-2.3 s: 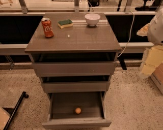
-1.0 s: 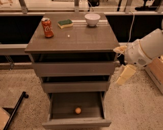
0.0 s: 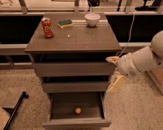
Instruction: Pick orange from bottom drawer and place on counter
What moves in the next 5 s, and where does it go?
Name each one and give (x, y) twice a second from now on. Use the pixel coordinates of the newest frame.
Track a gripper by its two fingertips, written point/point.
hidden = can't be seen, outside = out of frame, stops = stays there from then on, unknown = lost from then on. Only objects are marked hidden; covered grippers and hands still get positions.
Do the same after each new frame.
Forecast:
robot gripper: (106, 59)/(108, 93) (104, 65)/(104, 96) (102, 71)/(101, 100) (100, 76)/(96, 104) (96, 82)/(92, 108) (94, 88)/(90, 112) (93, 90)/(88, 113) (92, 92)/(87, 113) (91, 93)/(85, 113) (91, 95)/(85, 115) (89, 97)/(83, 116)

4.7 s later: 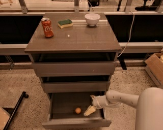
orange: (78, 111) (78, 111) (78, 111) (78, 111) (78, 111) (78, 111) (77, 111) (79, 109) (81, 106) (85, 104) (91, 102)
robot gripper: (91, 96)/(85, 115) (88, 97)/(81, 116) (85, 99)/(78, 116) (82, 100)/(75, 116) (81, 102)/(73, 117) (79, 104)/(72, 117) (76, 108)/(72, 115) (77, 105)/(75, 112) (79, 103)/(77, 108) (82, 100)/(81, 106) (87, 99)/(87, 106)

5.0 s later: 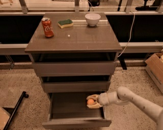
orange: (91, 102) (96, 96) (101, 86) (101, 74) (102, 65) (101, 64) (101, 61) (101, 50) (100, 40) (96, 34) (92, 29)
robot gripper: (87, 99)/(87, 106) (92, 91)/(92, 100) (96, 81)/(96, 89) (97, 69)/(96, 78) (97, 59)/(95, 69) (96, 58)/(94, 68) (96, 55)/(95, 65) (94, 45)/(96, 55) (93, 36)/(96, 46) (89, 31)/(93, 41) (85, 27)/(90, 37)

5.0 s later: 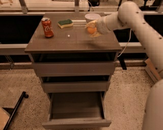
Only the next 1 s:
orange: (92, 29) (89, 29) (88, 30)
robot gripper: (85, 27)/(90, 37) (83, 26)/(88, 36) (82, 27)/(87, 36)

